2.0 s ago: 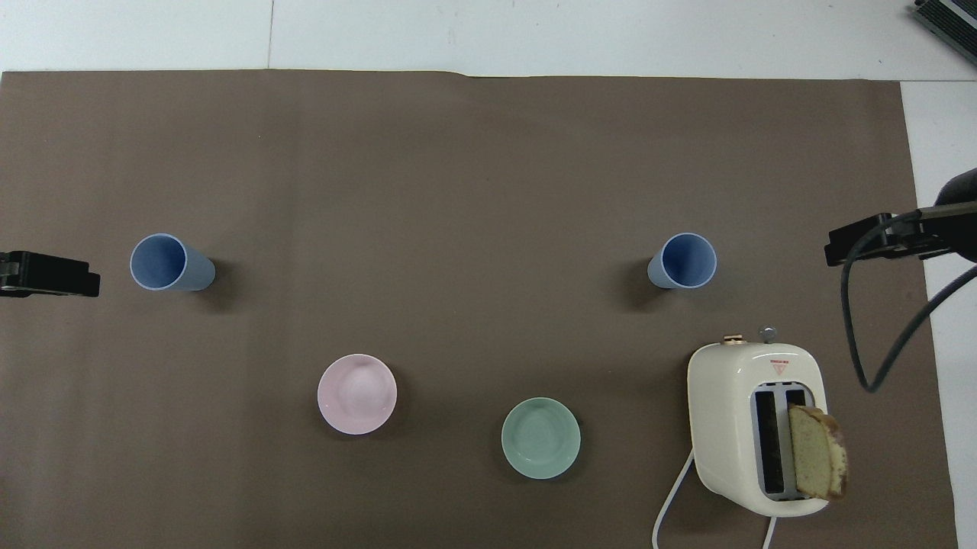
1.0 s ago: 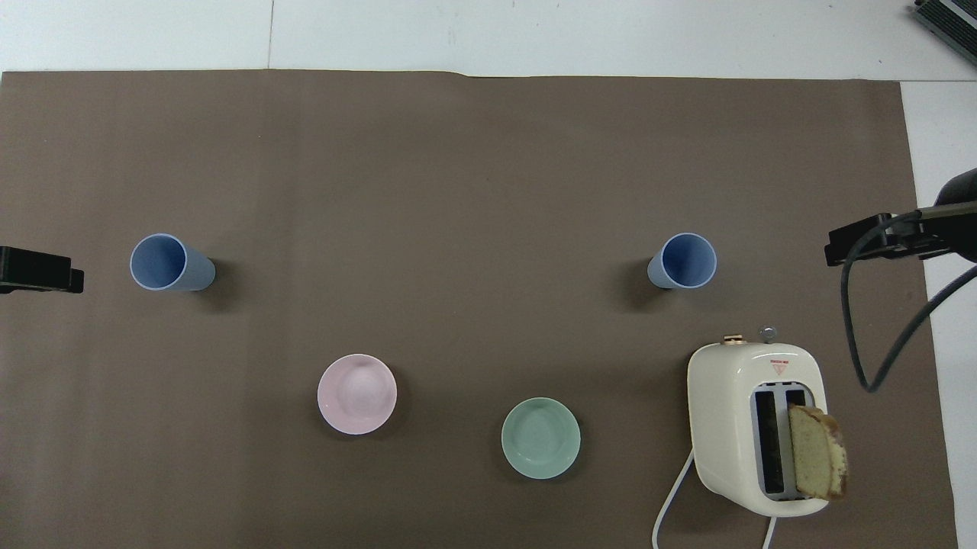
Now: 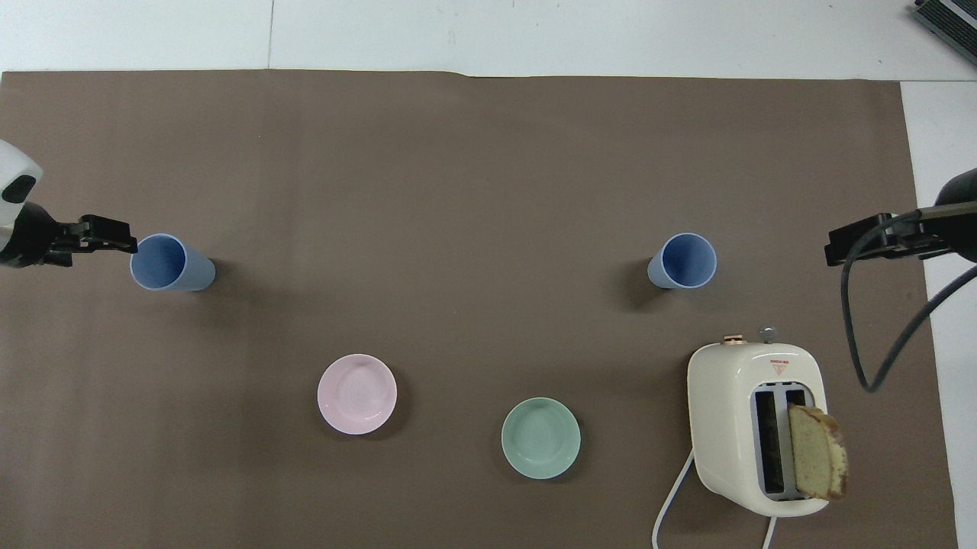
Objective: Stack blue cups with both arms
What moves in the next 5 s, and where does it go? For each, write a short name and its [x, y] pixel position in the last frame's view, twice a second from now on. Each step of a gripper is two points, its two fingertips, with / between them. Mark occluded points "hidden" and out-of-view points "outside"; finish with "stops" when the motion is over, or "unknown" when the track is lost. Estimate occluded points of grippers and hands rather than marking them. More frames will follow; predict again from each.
blue cup: [171, 264] [171, 264] [171, 264] [168, 254] [210, 215] [364, 222] [466, 257] [466, 265] stops
robot's left gripper: [126, 243]/[63, 256] [156, 266]/[98, 278] [164, 268]/[112, 280] [143, 262]/[138, 263] [157, 207]/[154, 208] [357, 231]/[354, 232] [446, 262]/[444, 262] [443, 269]/[441, 269] [453, 264]/[421, 272] [410, 220]/[351, 239] [279, 215]/[208, 224]
robot's right gripper: [919, 249]/[833, 255] [919, 249]/[833, 255] [919, 249]/[833, 255] [919, 249]/[833, 255] [919, 249]/[833, 255] [919, 249]/[833, 255] [919, 249]/[833, 255] [919, 249]/[833, 255] [920, 251]/[834, 257] [881, 244]/[802, 249] [812, 237]/[747, 241]

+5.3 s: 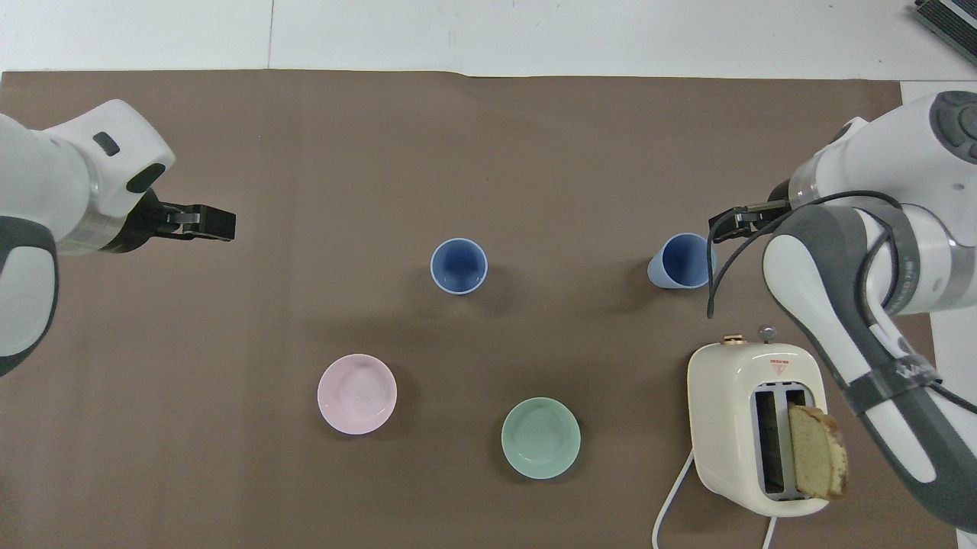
blue cup: [682, 261] [682, 261] [682, 261] [681, 263] [671, 260] [660, 245] [606, 241] [525, 239] [483, 248] [459, 257] [458, 258]
robot's left gripper: [226, 228]/[151, 227] [138, 250]/[47, 240] [126, 258]/[36, 250] [116, 264]/[22, 256] stops
robot's right gripper: [778, 231]/[718, 236] [756, 240]/[700, 245] [748, 257]/[694, 263] [717, 264]/[693, 268] [700, 263]/[698, 263] [693, 242]/[690, 242] [630, 245]/[627, 245] [552, 237]/[549, 237] [502, 244]/[499, 244] [490, 255]/[487, 255] [491, 257]/[488, 258]

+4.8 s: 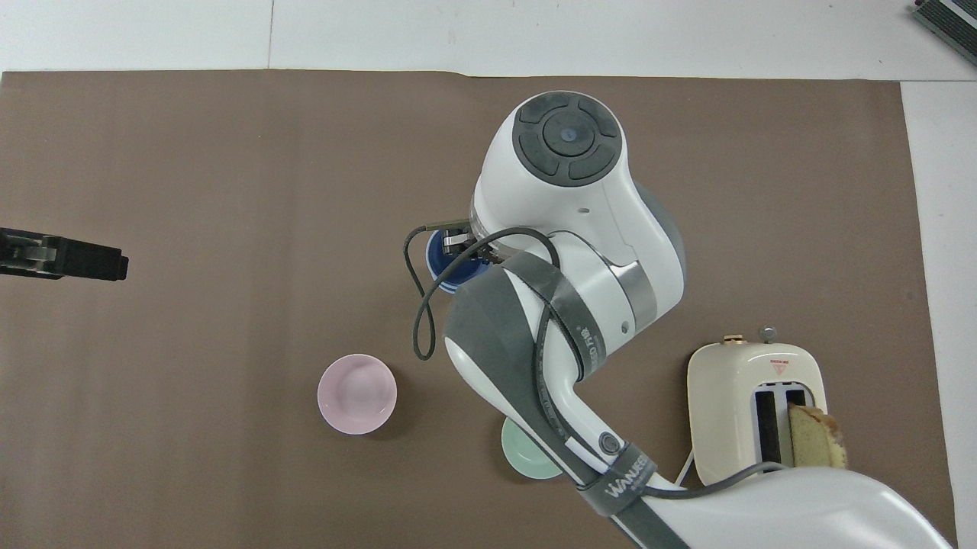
robot's right gripper: [491, 256]/[488, 257] [489, 261]/[486, 261] [490, 266]/[487, 266] [490, 262]/[481, 263] [519, 257]/[464, 260] [597, 227]/[533, 234] [744, 173]/[672, 195] [874, 190]/[790, 203] [888, 213]/[800, 223] [931, 236]/[838, 241] [929, 237]/[837, 243]

